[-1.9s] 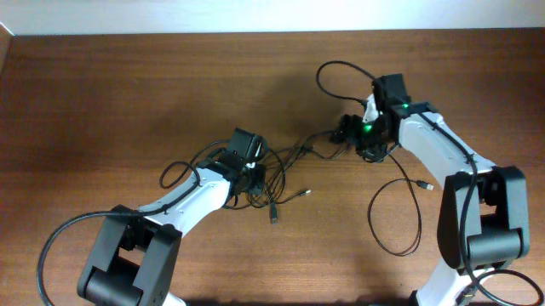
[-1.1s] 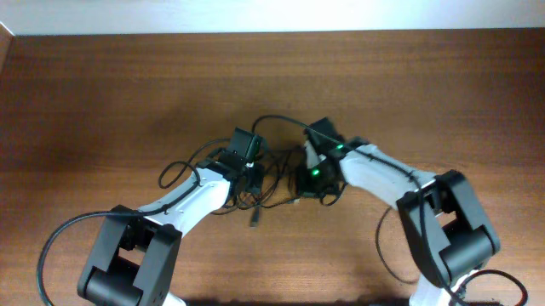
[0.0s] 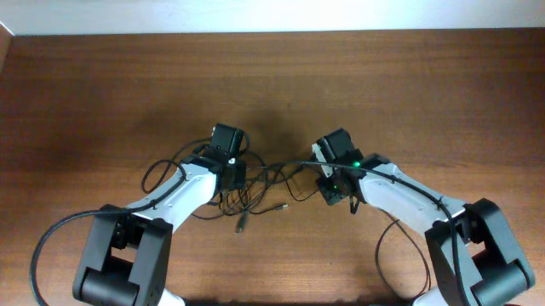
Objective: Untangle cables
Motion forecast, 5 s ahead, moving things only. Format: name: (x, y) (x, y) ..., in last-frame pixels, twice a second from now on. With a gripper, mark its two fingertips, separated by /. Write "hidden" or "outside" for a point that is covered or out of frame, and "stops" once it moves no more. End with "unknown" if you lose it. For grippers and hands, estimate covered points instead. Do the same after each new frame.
long black USB cable: (353, 217) (353, 217) (353, 217) (361, 211) (370, 204) (387, 168) (428, 160) (442, 151) (456, 159) (465, 163) (465, 163)
thin black cable with silver plug: (261, 188) (261, 188) (265, 189) (271, 185) (277, 178) (274, 163) (272, 168) (264, 161) stops
black cable with dark plug: (227, 190) (227, 190) (229, 200) (225, 194) (220, 184) (209, 172) (206, 178) stops
robot's left gripper: (225, 173)/(231, 174) (226, 172)/(233, 173) (230, 184)/(239, 184) (232, 184)/(239, 184) (197, 187)/(203, 185) (181, 190)/(185, 187) (179, 190)/(182, 188) (174, 191)/(175, 190) (176, 189)/(177, 189) (179, 187)/(179, 187) (180, 186)/(180, 186)
robot's right gripper: (328, 186)/(337, 182) (329, 184)/(338, 179) (329, 184)/(338, 179) (321, 178)/(328, 174) (361, 171)/(361, 171) (427, 121)/(427, 121) (496, 80)/(497, 80) (515, 68)/(515, 68) (533, 122)/outside (483, 114)/(513, 144) (483, 114)/(513, 144)

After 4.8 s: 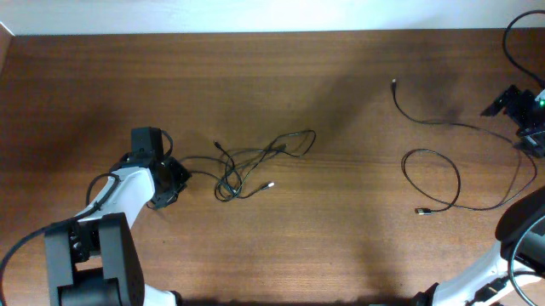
thin black cable with silver plug: (264, 161) (263, 162) (263, 163) (262, 164) (262, 164) (262, 164) (263, 165) (265, 167) (268, 171) (270, 171) (269, 164)
black cable with dark plug: (201, 178) (207, 178) (213, 177) (220, 177) (220, 180) (220, 180) (220, 180) (220, 181) (221, 184) (215, 186) (210, 185)
robot's left gripper: (180, 187)/(180, 187) (208, 185)/(210, 184) (210, 190)/(216, 189) (194, 151)/(235, 151) (242, 158)/(242, 158) (248, 160)/(248, 160) (229, 162)/(231, 162) (231, 168)/(231, 168) (223, 171)/(242, 172) (226, 173)/(226, 173) (213, 172)/(213, 172)
robot's right gripper: (483, 114)/(513, 144) (483, 114)/(513, 144) (483, 114)/(513, 144) (483, 114)/(513, 144) (468, 115)/(488, 140) (361, 139)/(362, 139) (305, 130)/(324, 137) (307, 159)/(308, 159) (315, 164)/(315, 164) (326, 163)/(326, 163) (358, 126)/(370, 127)

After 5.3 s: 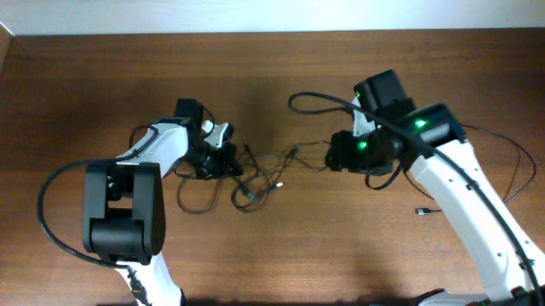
thin black cable with silver plug: (278, 166) (272, 165) (283, 176) (289, 179) (293, 184) (295, 192) (296, 192) (307, 189) (302, 189) (298, 188) (296, 188)
black cable with dark plug: (216, 186) (217, 184) (217, 186) (221, 192) (223, 196) (223, 196) (223, 196) (232, 197) (239, 201) stops
robot's left gripper: (241, 172)/(241, 172) (246, 151)/(246, 151) (263, 153)/(263, 153) (255, 156)/(264, 151) (239, 163)/(251, 159) (236, 164)/(250, 159) (242, 166)/(252, 164) (283, 182)/(300, 198) (289, 194)/(289, 194) (290, 183)/(290, 183) (290, 186)/(290, 186)
robot's right gripper: (326, 159)/(350, 162) (276, 183)/(289, 182) (246, 189)/(267, 179) (264, 182)/(264, 182) (365, 190)/(365, 190) (324, 168)/(347, 177) (331, 182)/(332, 183) (360, 180)/(375, 190) (349, 179)/(366, 191) (316, 170)/(331, 193) (323, 168)/(326, 173)

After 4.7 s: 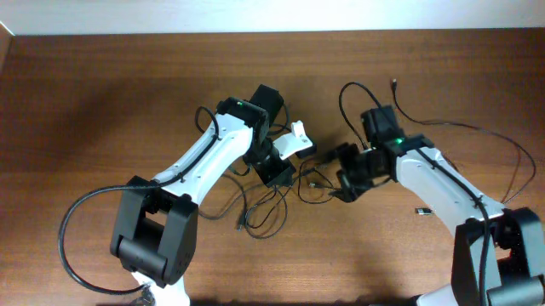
thin black cable with silver plug: (296, 188) (296, 189) (290, 188) (283, 187) (283, 186) (297, 174) (332, 147) (368, 120) (356, 158) (357, 194) (351, 202)
black cable with dark plug: (239, 201) (239, 201) (238, 200) (235, 199) (234, 199) (237, 200) (249, 204) (261, 208) stops
robot's left gripper: (291, 183)/(291, 183) (290, 186)/(290, 186) (270, 158)/(270, 158) (252, 160)/(253, 160) (251, 160)/(252, 160) (251, 160)/(253, 160) (251, 161)/(252, 161) (242, 160)/(244, 160) stops
robot's right gripper: (317, 166)/(329, 193) (337, 166)/(337, 166) (322, 181)/(337, 191) (275, 195)/(299, 202) (271, 213)/(276, 214) (271, 207)/(271, 207) (278, 157)/(278, 157) (354, 103)/(354, 103) (337, 132)/(337, 132) (372, 183)/(372, 183) (324, 202)/(351, 208)

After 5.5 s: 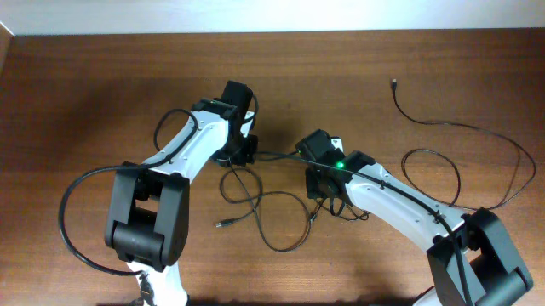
thin black cable with silver plug: (342, 202) (342, 195) (355, 169) (387, 115) (395, 125) (397, 128) (398, 124) stops
black cable with dark plug: (261, 209) (261, 209) (261, 209) (261, 209) (261, 209) (261, 209) (261, 208) (277, 204) (314, 197) (352, 190) (375, 188)
robot's left gripper: (241, 160)/(244, 160) (241, 159)/(244, 160) (241, 160)/(245, 160) (241, 159)/(245, 160) (243, 159)/(248, 160) (232, 158)/(259, 161) (226, 152)/(263, 156) (186, 159)/(221, 145) stops
robot's right gripper: (314, 184)/(334, 183) (304, 184)/(326, 184) (322, 191)/(322, 191) (378, 90)/(378, 90) (379, 116)/(400, 113) (355, 126)/(387, 124) (292, 155)/(322, 148) (241, 211)/(265, 187) (256, 197)/(263, 190) (271, 179)/(271, 178) (395, 158)/(395, 158)

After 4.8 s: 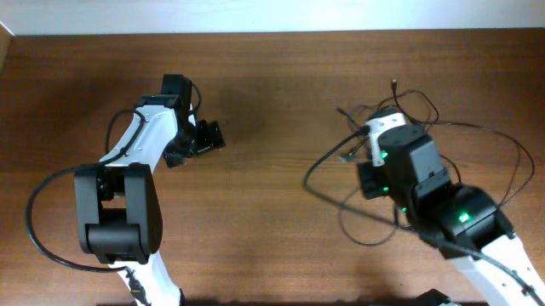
black cable with dark plug: (375, 185) (377, 191) (379, 197) stops
robot's left gripper: (186, 160)/(221, 146) (186, 160)/(221, 146) (187, 165)/(222, 152) (183, 159)/(224, 152) (178, 153)/(221, 145) (156, 146)/(205, 137) (171, 142)/(213, 141) (161, 188)/(201, 182) (158, 186)/(203, 187) stops
robot's right gripper: (370, 153)/(370, 153) (380, 167)/(385, 167) (360, 169)/(399, 168) (360, 168)/(399, 167) (360, 168)/(399, 167) (360, 168)/(399, 167) (360, 168)/(399, 167) (360, 167)/(399, 166) (360, 167)/(399, 166) (360, 167)/(399, 166) (363, 156)/(404, 156)

